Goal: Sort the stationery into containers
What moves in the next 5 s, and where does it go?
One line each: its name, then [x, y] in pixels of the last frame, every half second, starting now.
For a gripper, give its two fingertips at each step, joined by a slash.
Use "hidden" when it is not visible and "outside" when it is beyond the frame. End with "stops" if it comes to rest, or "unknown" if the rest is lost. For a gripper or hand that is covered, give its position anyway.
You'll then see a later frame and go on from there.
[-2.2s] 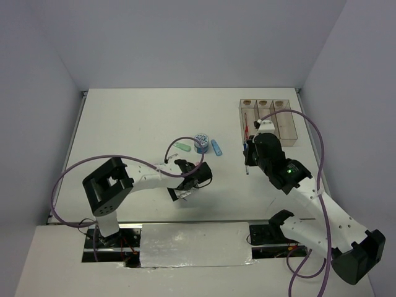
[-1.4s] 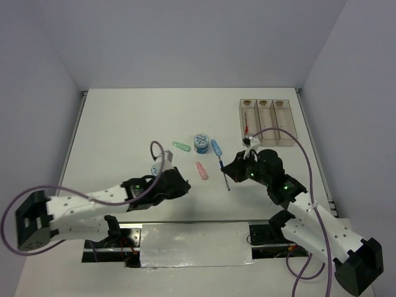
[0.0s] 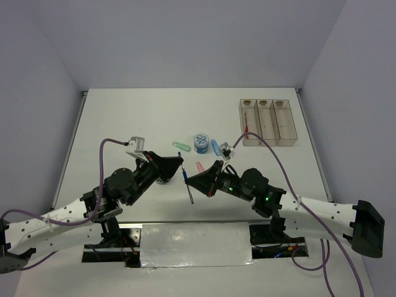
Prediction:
blue pen: [187, 184] [188, 184] [189, 181] [191, 179] [194, 175] [195, 171] [193, 166] [191, 164] [213, 137] [253, 104] [252, 118]
blue pen cap: [180, 158] [181, 158] [183, 160] [185, 159] [188, 159] [188, 156] [186, 150] [184, 149] [207, 125] hidden hidden
robot's left gripper: [180, 158]/[182, 158] [181, 158]/[183, 158] [183, 159]/[185, 159] [186, 160]/[187, 160] [188, 160]/[189, 160] [188, 157]/[190, 157] [187, 152]/[189, 152] [177, 151]/[188, 153] [138, 136]/[159, 132] [133, 161]/[157, 163] [141, 165]/[164, 168]
robot's right gripper: [186, 179]/[186, 179] [186, 179]/[186, 179] [187, 175]/[187, 175] [190, 171]/[190, 171] [192, 170]/[192, 170] [193, 166]/[193, 166] [192, 159]/[192, 159] [189, 158]/[189, 158] [215, 130]/[215, 130] [255, 99]/[255, 99] [252, 115]/[252, 115]

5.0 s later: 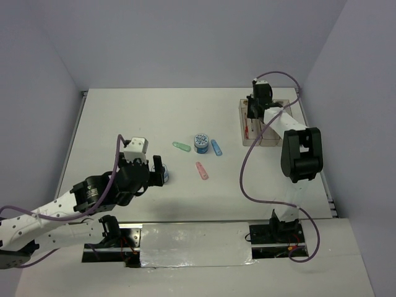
blue pen: [252, 118] [253, 121] [255, 125] [255, 126] [255, 126] hidden [255, 126] [255, 126] [250, 126] [246, 126] hidden
blue pen cap: hidden hidden [254, 117] [254, 117] [254, 117] hidden [254, 117] [254, 117] [248, 117] [243, 117] hidden
pink mini highlighter: [202, 171] [202, 171] [202, 171] [202, 171] [200, 173] [216, 129] [258, 97] hidden [281, 121] hidden [281, 121]
robot's left gripper: [140, 165]/[164, 168] [144, 166]/[167, 170] [130, 162]/[153, 160] [115, 160]/[138, 156] [118, 160]/[141, 157] [119, 159]/[142, 157] [123, 160]/[146, 159] stops
robot's right gripper: [252, 114]/[252, 114] [245, 118]/[256, 118] [201, 124]/[220, 117] [194, 167]/[207, 161] [198, 170]/[202, 168] [194, 137]/[199, 135] [254, 93]/[260, 93] [283, 102]/[288, 101] [276, 110]/[294, 107] [239, 97]/[258, 94] [206, 138]/[216, 135]

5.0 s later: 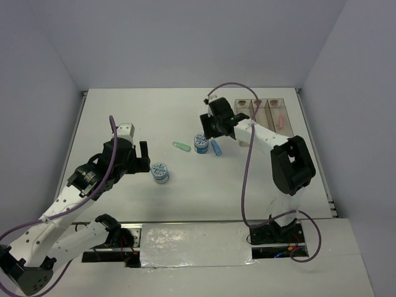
blue mini highlighter: [217, 147] [217, 147] [217, 148] [232, 124] hidden [277, 121] stops
green mini highlighter: [182, 147] [182, 147] [182, 147] [182, 147] [182, 147] [182, 147] [182, 147] [182, 147] [182, 147] [181, 147] [179, 111]
robot's left gripper: [126, 159]/[148, 159] [126, 160]/[149, 160] [127, 160]/[150, 160] [127, 160]/[150, 160] [129, 159]/[151, 159] [130, 159]/[152, 160] [127, 159]/[150, 159] [114, 159]/[137, 155] stops
robot's right gripper: [206, 135]/[216, 132] [211, 148]/[221, 145] [214, 147]/[219, 146] [225, 131]/[229, 130] [271, 106]/[275, 105] [275, 111]/[288, 108] [241, 106]/[260, 103] [170, 137]/[179, 124] [179, 153]/[184, 142] [181, 150]/[182, 147] [172, 125]/[175, 121]

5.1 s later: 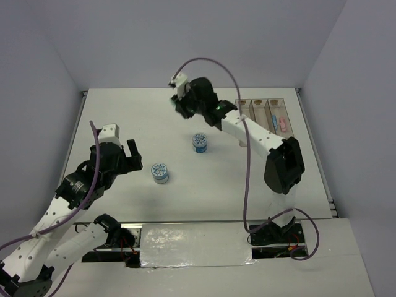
blue pen: hidden [246, 126] [244, 125] [238, 124] stops
pink mini highlighter: [283, 124] hidden hidden [273, 126] hidden [273, 126] [273, 126] [273, 126] [273, 126] [273, 126] hidden
blue mini highlighter: [275, 123] hidden hidden [264, 121] hidden [264, 121] stops
green mini highlighter: [179, 106] hidden hidden [269, 126] hidden [269, 126] stops
clear three-compartment organizer: [263, 122] [263, 122] [261, 122] [254, 121] stops
red pen: hidden [241, 126] [240, 126] [232, 123] stops
robot's left gripper: [116, 158]/[139, 155] [120, 158]/[142, 156] [124, 158]/[146, 156] stops
robot's right gripper: [178, 110]/[181, 106] [271, 112]/[276, 111] [278, 119]/[283, 118] [263, 112]/[282, 109] [203, 120]/[221, 116] [186, 138]/[204, 133] [189, 139]/[207, 134] [191, 138]/[210, 132] [195, 141]/[208, 137] [209, 124]/[223, 121] [247, 97]/[261, 99]

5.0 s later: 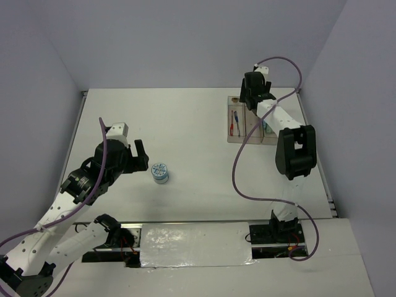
blue round tub: [160, 173] [160, 173] [160, 173] [160, 173] [160, 173] [165, 170] [177, 163] hidden [255, 120] [255, 124] [256, 124]
robot's left gripper: [125, 158]/[147, 157] [125, 158]/[147, 157] [125, 158]/[147, 157] [110, 159]/[133, 154] [86, 165]/[108, 152] [92, 161]/[115, 151] [96, 160]/[118, 150] [101, 158]/[123, 150] [104, 157]/[127, 151] stops
robot's right gripper: [248, 97]/[262, 99] [248, 99]/[261, 101] [243, 98]/[262, 100] [182, 126]/[201, 119] [152, 175]/[168, 162] [153, 177]/[166, 166] [175, 156]/[188, 149] [241, 112]/[256, 114] [249, 116]/[264, 119] [250, 120]/[264, 123] [252, 120]/[266, 122]

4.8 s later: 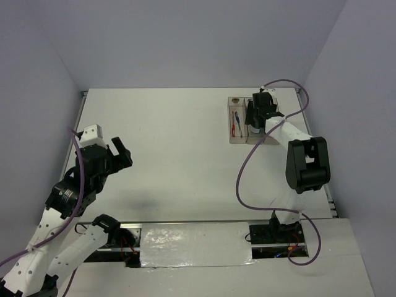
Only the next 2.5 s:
robot's left gripper: [106, 157]/[128, 151] [107, 157]/[129, 151] [107, 157]/[130, 151] [94, 158]/[116, 148] [87, 161]/[109, 150] [87, 164]/[109, 153]
robot's right gripper: [252, 120]/[266, 123] [252, 121]/[266, 123] [248, 115]/[267, 117] [228, 125]/[250, 123] [262, 148]/[286, 147] [276, 154]/[301, 154]

